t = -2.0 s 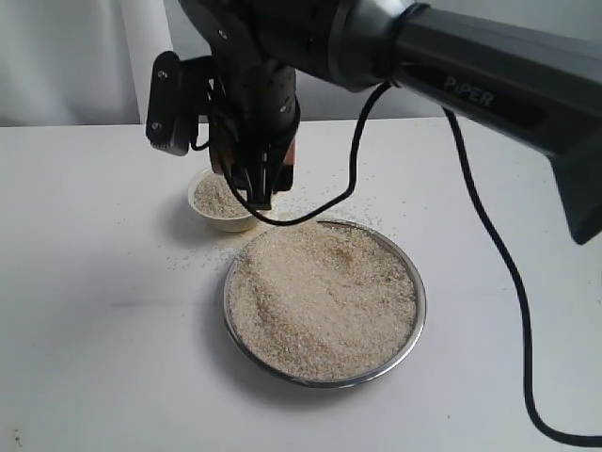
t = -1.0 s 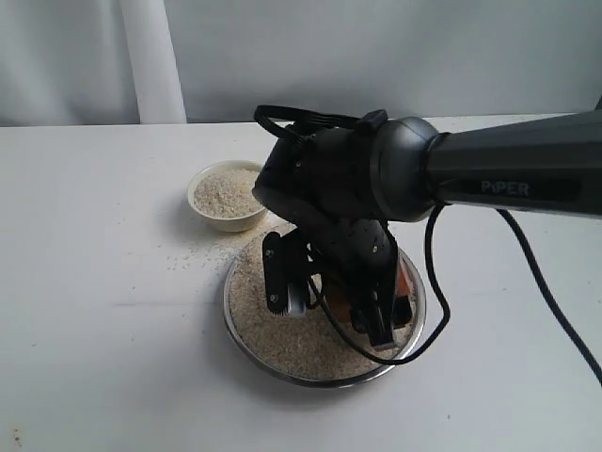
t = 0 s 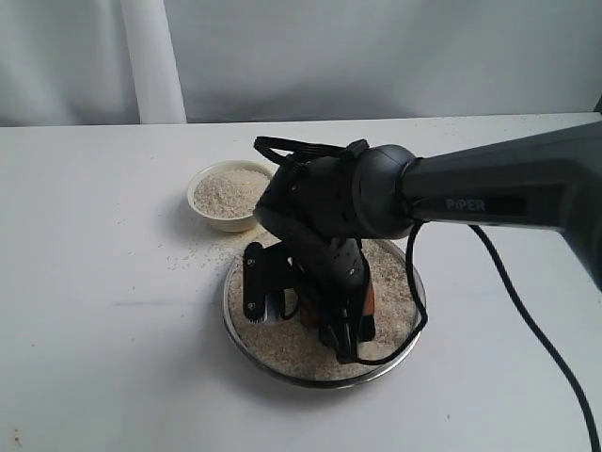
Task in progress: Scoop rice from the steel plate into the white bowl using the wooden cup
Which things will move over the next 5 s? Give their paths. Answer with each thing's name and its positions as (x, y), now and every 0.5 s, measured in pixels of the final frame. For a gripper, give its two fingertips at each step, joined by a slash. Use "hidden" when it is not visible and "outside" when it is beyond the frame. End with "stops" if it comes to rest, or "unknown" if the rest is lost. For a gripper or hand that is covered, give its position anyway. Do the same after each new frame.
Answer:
wooden cup: (337, 301) (329, 288) (333, 269) (335, 242) (318, 171) (293, 148) (269, 125) (254, 132) (249, 137) (248, 146) (245, 146)
robot's right gripper: (355, 340)/(345, 278) (346, 329)/(352, 272) (325, 302)/(346, 249) (319, 266)/(352, 217) (302, 214)/(344, 169) (292, 146)/(337, 102) (253, 151)/(288, 108) (260, 168)/(279, 119) (267, 160)/(274, 106) (278, 166)/(277, 112) (275, 162)/(268, 109)

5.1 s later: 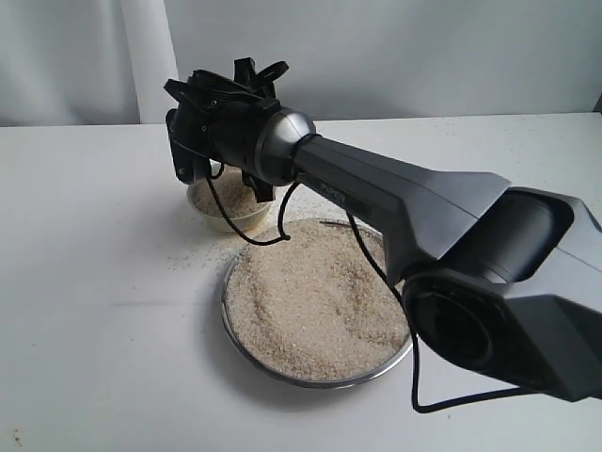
wooden cup: (245, 146) (245, 136) (245, 126) (242, 119) (249, 114) (258, 111) (255, 113) (232, 112) (230, 102) (232, 89) (235, 76)
robot's right gripper: (275, 162)/(266, 109) (292, 168)/(276, 117) (278, 154)/(260, 102) (271, 143)/(251, 91) (282, 138)/(263, 87) (290, 138)/(271, 87) (287, 136)/(263, 87) (266, 130)/(237, 82) (259, 126)/(228, 79) (270, 119)/(241, 71) (253, 111)/(260, 50)

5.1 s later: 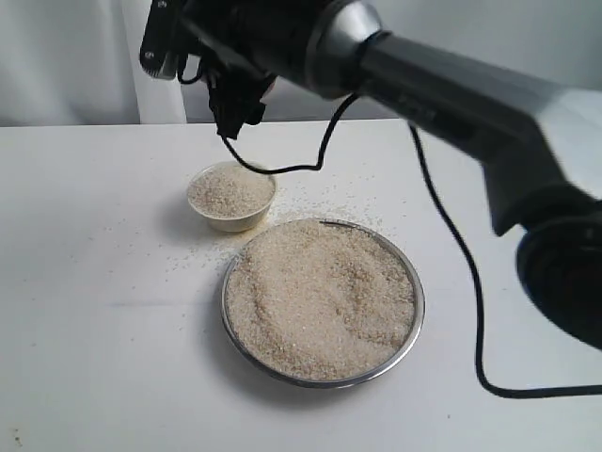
wooden cup: (235, 73) (327, 127) (419, 181) (492, 228) (486, 249) (483, 262) (485, 265) stops
robot's right gripper: (246, 105)/(262, 45) (373, 172)/(411, 126) (457, 209)/(514, 185) (443, 256)/(497, 230) (431, 285)/(479, 260) (442, 276)/(494, 256) (439, 268)/(500, 246) (445, 229)/(513, 206) (519, 136)/(549, 128) outside outside

